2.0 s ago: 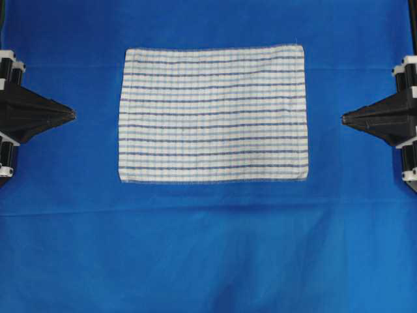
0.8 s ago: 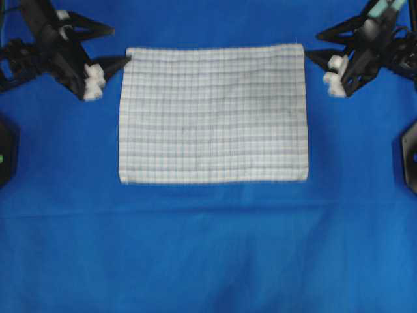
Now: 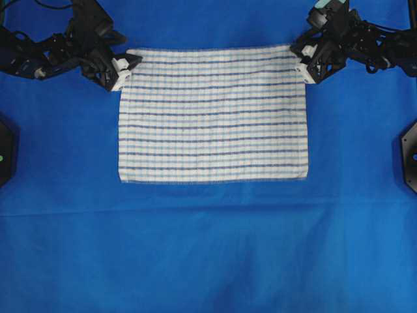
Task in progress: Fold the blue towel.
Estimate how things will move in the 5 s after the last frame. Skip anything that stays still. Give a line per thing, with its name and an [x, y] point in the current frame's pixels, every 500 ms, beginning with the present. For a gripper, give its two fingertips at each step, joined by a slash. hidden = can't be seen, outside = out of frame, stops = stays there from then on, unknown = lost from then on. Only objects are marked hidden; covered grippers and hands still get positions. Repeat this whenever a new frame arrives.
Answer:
blue-striped white towel: [213, 115] [214, 113] [214, 111] [215, 109] [214, 121] [214, 138] stops
robot's left gripper: [127, 38]/[144, 60] [136, 48]/[139, 51] [142, 31]/[145, 35] [136, 32]/[139, 36] [135, 78]/[137, 83] [130, 132]/[131, 137] [129, 136]/[130, 149] [129, 132]/[130, 154] [129, 110]/[133, 135] [127, 97]/[134, 122] [129, 97]/[135, 118]
robot's right gripper: [288, 53]/[304, 33] [293, 48]/[300, 38] [293, 35]/[302, 25] [299, 33]/[307, 23] [299, 83]/[305, 71] [301, 146]/[304, 133] [301, 158]/[303, 144] [298, 175]/[304, 140] [298, 136]/[310, 104] [298, 120]/[313, 90] [296, 119]/[310, 91]

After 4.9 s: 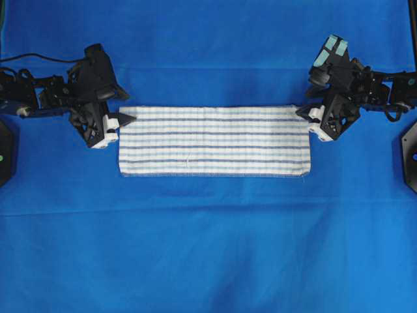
blue-striped white towel: [214, 141] [214, 141] [214, 140] [219, 116] [224, 103] [234, 100] [250, 102] [259, 115] [256, 117] [249, 118] [240, 118]
robot's left gripper: [130, 96]/[137, 119] [128, 109]/[130, 113] [131, 103]/[132, 107] [127, 98]/[128, 103] [131, 120]/[132, 125] [178, 175]/[178, 181] [240, 201]/[239, 206] [295, 212]/[294, 217] [268, 205]/[267, 210] [228, 200]/[228, 205] [225, 191]/[223, 222]
robot's right gripper: [296, 119]/[311, 90] [298, 119]/[302, 108] [297, 112]/[302, 101] [314, 89]/[319, 77] [313, 79]/[319, 66] [287, 22]/[295, 11] outside [280, 11]/outside [260, 16]/[268, 5] [224, 13]/[231, 2] [219, 21]/outside

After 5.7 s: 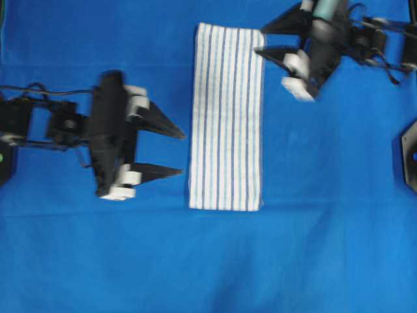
blue-striped white towel: [227, 118] [227, 118] [227, 118] [227, 118] [227, 118] [227, 117] [227, 112] [227, 106] [227, 108] [227, 129] [226, 143]
robot's left gripper: [187, 139]/[184, 177] [135, 85]/[137, 124] [145, 78]/[148, 122] [180, 23]/[197, 62] [195, 13]/[215, 45] [205, 19]/[218, 39] [212, 29]/[214, 32] [211, 18]/[213, 20] [211, 25]/[213, 28] [209, 73]/[210, 77] [205, 131]/[205, 135]
robot's right gripper: [250, 60]/[263, 23] [306, 98]/[315, 57] [300, 104]/[310, 58] [275, 54]/[295, 18] [255, 44]/[275, 15] [252, 46]/[267, 23] [255, 41]/[262, 30] [256, 30]/[263, 19] [259, 34]/[266, 23] [257, 79]/[262, 66] [259, 134]/[262, 119]

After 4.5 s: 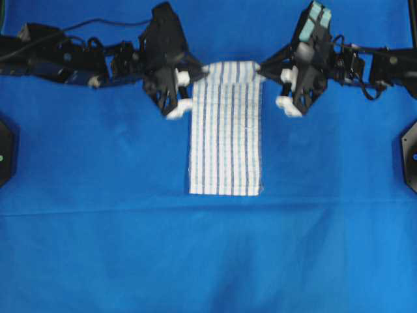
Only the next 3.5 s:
blue-striped white towel: [227, 128] [226, 143] [226, 147] stops
robot's left gripper: [209, 73]/[210, 76] [205, 130]/[206, 134] [202, 160]/[202, 164] [202, 160]/[202, 166] [193, 145]/[190, 181] [146, 130]/[141, 172] [74, 111]/[68, 155] [54, 110]/[49, 152]
robot's right gripper: [257, 79]/[262, 65] [259, 133]/[262, 119] [258, 162]/[260, 148] [257, 166]/[259, 151] [255, 181]/[259, 144] [305, 161]/[304, 117] [355, 155]/[353, 110] [358, 161]/[355, 119]

